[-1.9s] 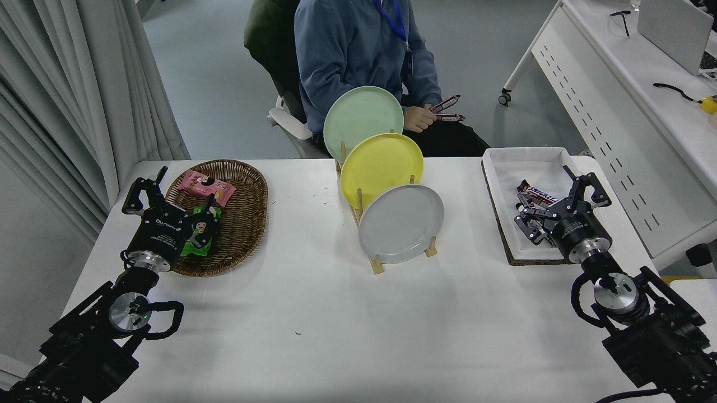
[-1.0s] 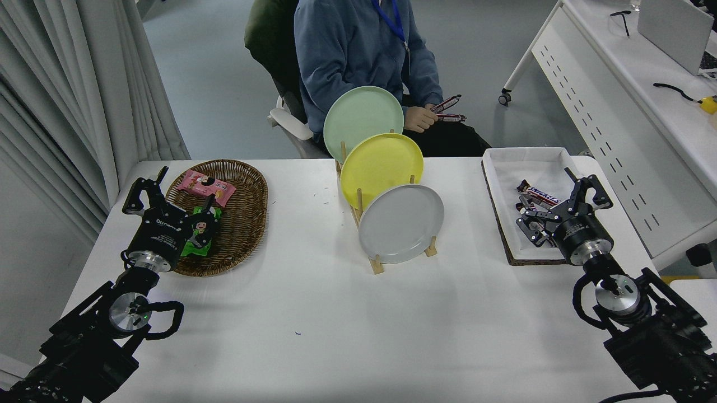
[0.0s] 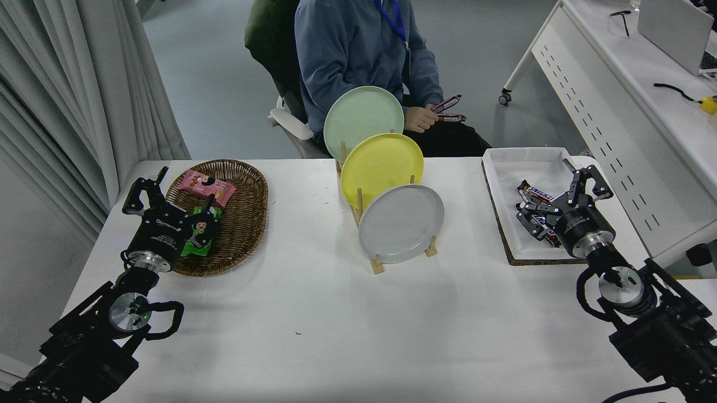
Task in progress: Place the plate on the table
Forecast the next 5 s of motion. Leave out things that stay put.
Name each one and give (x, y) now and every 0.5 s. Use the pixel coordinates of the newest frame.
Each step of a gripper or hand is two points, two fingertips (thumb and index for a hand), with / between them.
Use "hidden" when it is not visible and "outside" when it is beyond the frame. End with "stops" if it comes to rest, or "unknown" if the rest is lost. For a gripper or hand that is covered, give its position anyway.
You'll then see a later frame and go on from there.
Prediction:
robot's right gripper: (564, 159)/(525, 189) (559, 151)/(536, 191) (549, 158)/(554, 200) (532, 166)/(535, 212) (489, 150)/(488, 198) (459, 144)/(453, 191) (426, 158)/(426, 204) (408, 160)/(413, 205) (404, 157)/(408, 202) (401, 161)/(404, 200) (399, 163)/(401, 193)

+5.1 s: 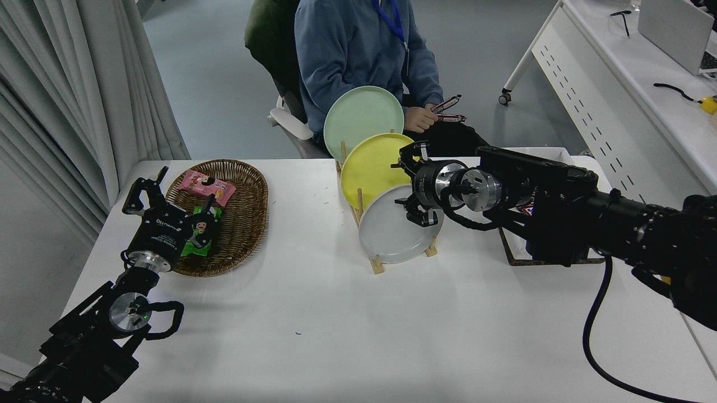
grey plate: (401, 224) (401, 224) (401, 224) (401, 224) (401, 224) (401, 224) (401, 224) (402, 223) (407, 216) (404, 185) (410, 160)
left hand: (432, 111)/(437, 118) (432, 111)/(437, 118) (432, 111)/(437, 118) (432, 111)/(437, 118) (432, 111)/(437, 118) (432, 111)/(437, 118) (432, 111)/(437, 118) (432, 110)/(437, 117) (432, 109)/(437, 115) (430, 96)/(434, 102) (426, 101)/(431, 106)
right hand: (427, 105)/(434, 111) (427, 105)/(434, 111) (427, 105)/(434, 111) (427, 105)/(434, 111) (427, 105)/(434, 111) (427, 105)/(434, 111) (427, 105)/(434, 111) (427, 105)/(434, 110) (428, 103)/(435, 109) (427, 101)/(434, 106) (410, 58)/(408, 74)
robot's right gripper: (399, 164)/(401, 192) (400, 166)/(401, 189) (402, 171)/(404, 189) (407, 171)/(408, 186) (407, 172)/(408, 184) (408, 173)/(408, 182) (408, 175)/(409, 181) (409, 178)/(409, 179) (411, 172)/(411, 172) (418, 132)/(418, 132) (434, 107)/(434, 107)

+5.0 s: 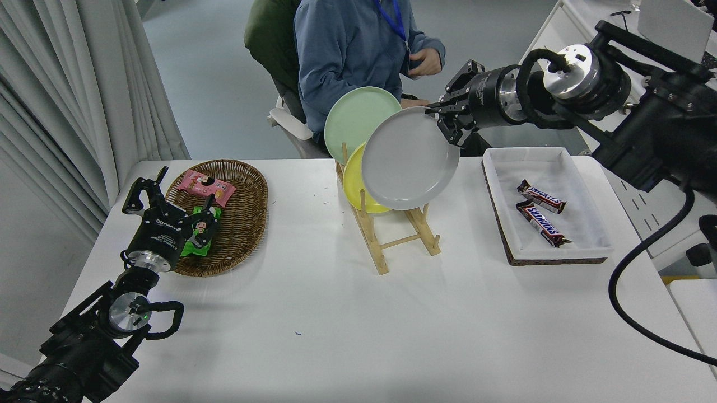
grey plate: (410, 159) (398, 166) (377, 220) (396, 274) (407, 294) (382, 305) (358, 332) (357, 333) (359, 335) (361, 335) (366, 341)
robot's right gripper: (434, 107)/(434, 107) (433, 118)/(433, 118) (413, 175)/(413, 175) (431, 233)/(431, 233) (441, 259)/(441, 259) (418, 277)/(418, 277) (396, 300)/(396, 300) (396, 303)/(396, 303) (399, 308)/(399, 308) (400, 307)/(400, 307) (419, 295)/(392, 318)

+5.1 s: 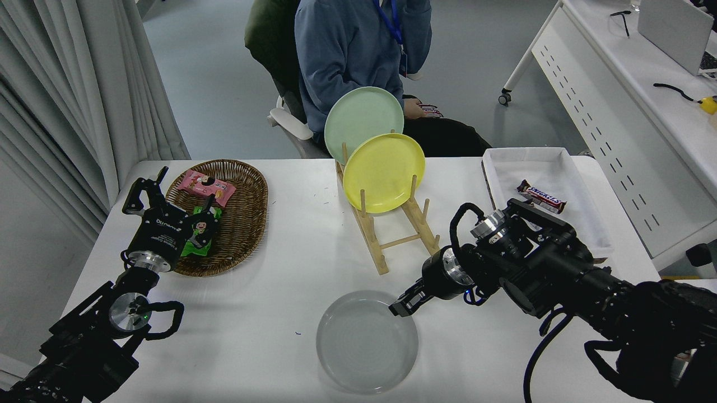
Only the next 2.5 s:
robot's right gripper: (418, 296)/(391, 321) (416, 289)/(393, 318) (415, 209)/(395, 247) (467, 131)/(435, 165) (506, 148)/(468, 176) (536, 167)/(494, 190)

